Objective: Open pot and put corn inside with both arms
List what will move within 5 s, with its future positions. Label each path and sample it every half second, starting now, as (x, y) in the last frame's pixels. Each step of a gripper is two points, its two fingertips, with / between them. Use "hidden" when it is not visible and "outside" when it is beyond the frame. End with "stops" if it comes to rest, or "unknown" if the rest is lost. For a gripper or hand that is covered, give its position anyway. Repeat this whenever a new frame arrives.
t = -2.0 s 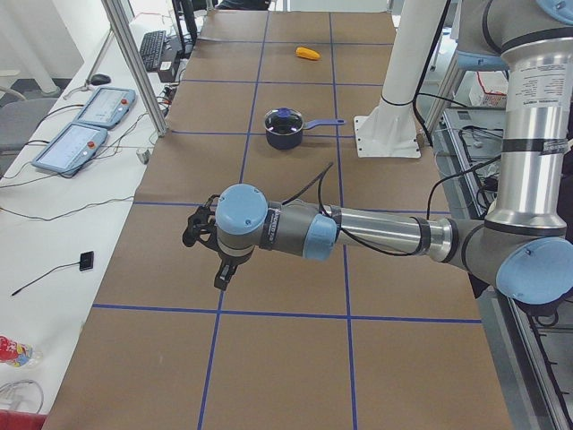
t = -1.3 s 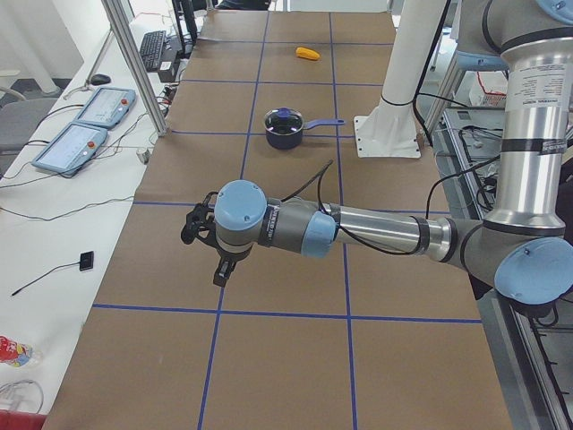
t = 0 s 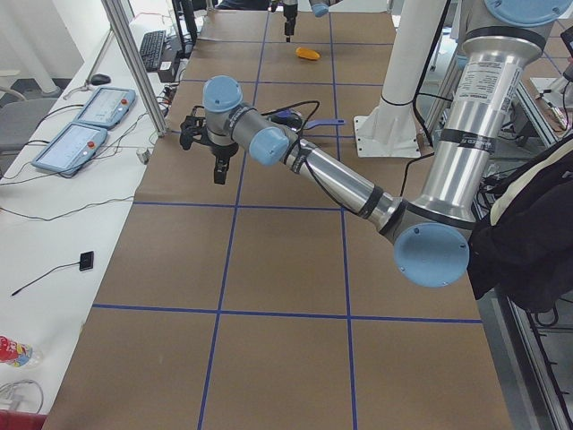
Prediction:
yellow corn cob: (308, 54) (308, 54) (308, 54) (308, 54) (308, 54) (307, 53) (303, 50) (299, 46) (293, 45) (289, 45) (286, 44)
left gripper: (218, 184)/(222, 176) (233, 160)/(235, 154) (247, 137)/(249, 131) (257, 120)/(258, 114) (258, 116)/(259, 111) (260, 113)/(261, 108) (269, 114)/(270, 109) (277, 116)/(278, 109) (280, 117)/(281, 111) stops
right gripper: (287, 42)/(289, 39) (293, 46)/(295, 42) (299, 50)/(301, 46) (303, 53)/(305, 49) (304, 55)/(305, 50) (304, 55)/(305, 50) (299, 52)/(301, 47) (295, 48)/(297, 44) (288, 47)/(290, 43) (283, 47)/(286, 42) (281, 46)/(285, 41)

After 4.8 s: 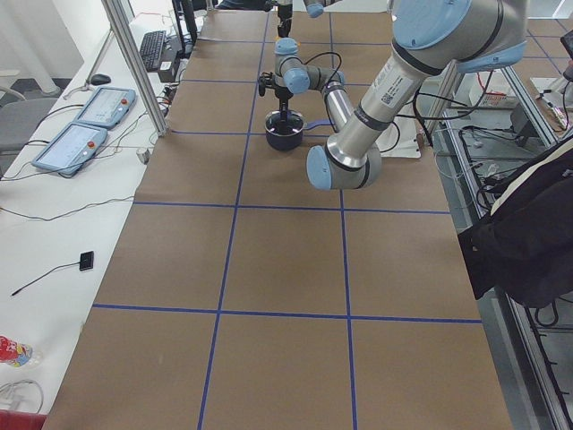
glass lid with blue knob: (285, 121) (282, 117) (277, 120) (270, 134) (266, 163) (263, 196) (261, 226) (263, 235) (264, 242) stops
yellow corn cob: (288, 45) (284, 43) (278, 43) (271, 44) (274, 59) (279, 78) (283, 96) (282, 107) (282, 117) (282, 123) (283, 129)
left gripper: (284, 118)/(284, 113) (281, 114)/(282, 109) (276, 118)/(277, 112) (267, 132)/(268, 126) (262, 162)/(265, 155) (257, 195)/(263, 188) (254, 226)/(262, 217) (255, 235)/(264, 226) (256, 242)/(265, 233) (257, 244)/(267, 235) (258, 246)/(268, 237)
right gripper: (283, 47)/(286, 42) (278, 45)/(282, 40) (272, 44)/(277, 40) (265, 45)/(270, 41) (267, 60)/(273, 56) (272, 80)/(278, 74) (276, 98)/(282, 92) (275, 109)/(281, 103) (274, 117)/(280, 110) (270, 114)/(278, 107) (266, 112)/(275, 103)

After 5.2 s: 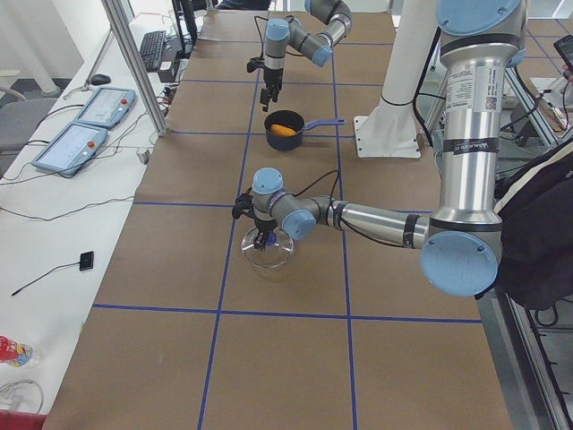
left gripper: (259, 247)/(269, 237) (260, 249)/(271, 237) (259, 248)/(271, 236) (258, 246)/(270, 234) (251, 248)/(262, 236) (238, 253)/(247, 242) (233, 262)/(242, 250) (228, 271)/(237, 259) (223, 279)/(232, 268) stops
right gripper: (265, 111)/(274, 102) (260, 105)/(271, 96) (259, 100)/(270, 91) (258, 95)/(269, 86) (254, 75)/(264, 68) (248, 43)/(257, 37) outside outside outside outside outside

